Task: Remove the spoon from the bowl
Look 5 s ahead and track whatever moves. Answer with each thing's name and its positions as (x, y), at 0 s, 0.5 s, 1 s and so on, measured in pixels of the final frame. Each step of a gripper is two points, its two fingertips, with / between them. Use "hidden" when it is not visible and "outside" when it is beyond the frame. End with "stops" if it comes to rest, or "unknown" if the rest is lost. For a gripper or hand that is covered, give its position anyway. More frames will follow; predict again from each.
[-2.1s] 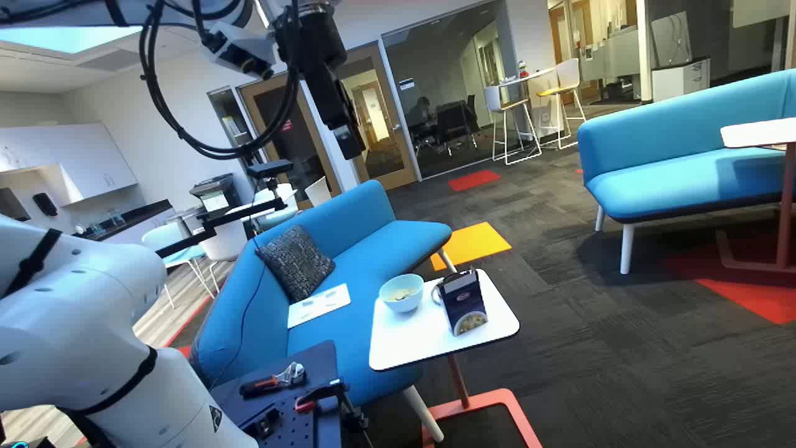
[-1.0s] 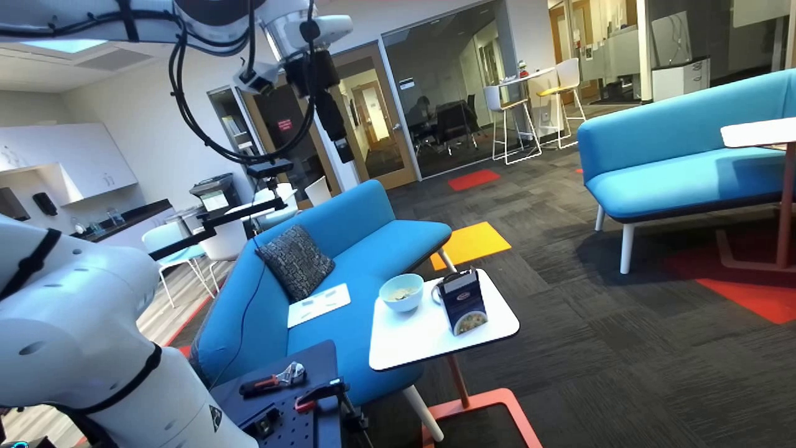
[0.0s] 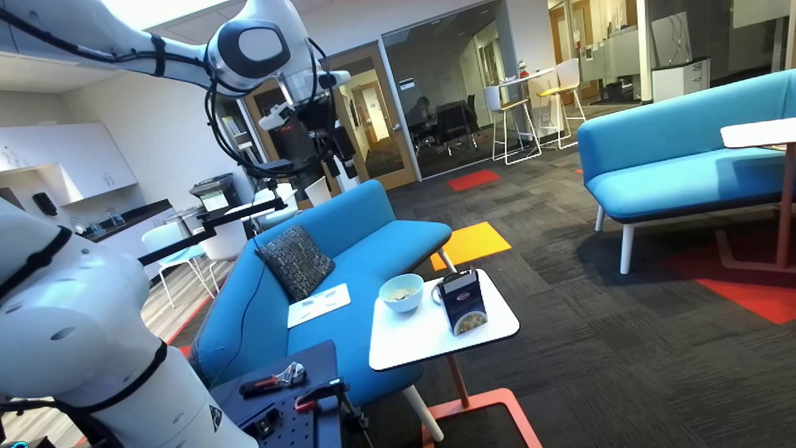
gripper: (354, 177)/(338, 176) (355, 209)/(332, 215) (380, 238)/(354, 250) (395, 255)/(368, 267) (397, 260)/(370, 272) (406, 272)/(381, 285) (407, 282)/(381, 294) (410, 286)/(385, 297) (418, 288)/(392, 300) (422, 293)/(403, 302) (417, 297)/(412, 300)

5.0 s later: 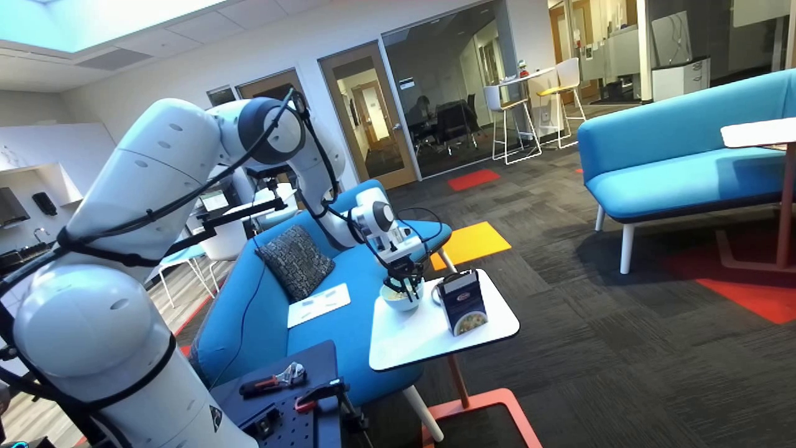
metal spoon: (409, 292) (410, 289) (409, 275) (404, 261) (398, 265) (394, 271) (392, 272) (392, 266) (400, 260) (404, 266) (403, 280)
gripper: (417, 297)/(412, 300) (419, 295)/(414, 298) (416, 278)/(412, 281) (414, 267)/(410, 270) (409, 272)/(405, 275) (404, 277)/(400, 280) (399, 278)/(395, 281) (395, 265)/(391, 269) (403, 255)/(399, 259) (407, 261)/(403, 265) (415, 285)/(410, 287)

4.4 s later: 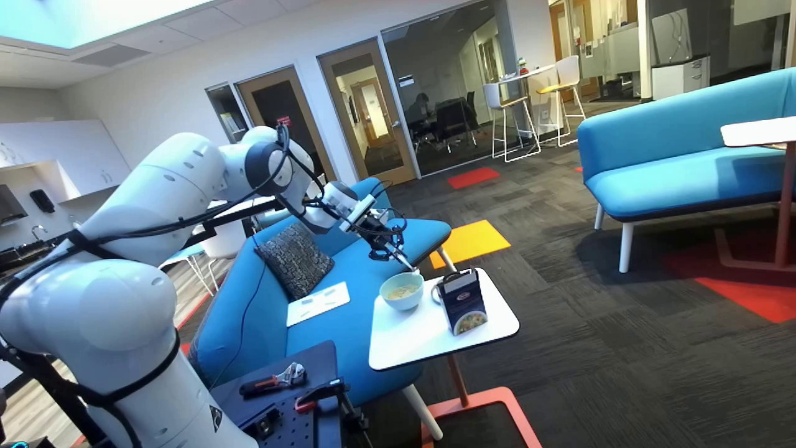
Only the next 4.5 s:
metal spoon: (404, 263) (403, 277) (403, 292) (401, 307) (397, 313) (392, 320) (401, 325) (411, 328) stops
gripper: (406, 258)/(402, 262) (414, 280)/(410, 282) (412, 306)/(408, 306) (404, 321)/(399, 320) (394, 334)/(391, 331) (389, 338)/(386, 335) (398, 338)/(394, 335) (405, 340)/(401, 337) (416, 340)/(401, 332) (400, 323)/(378, 315)

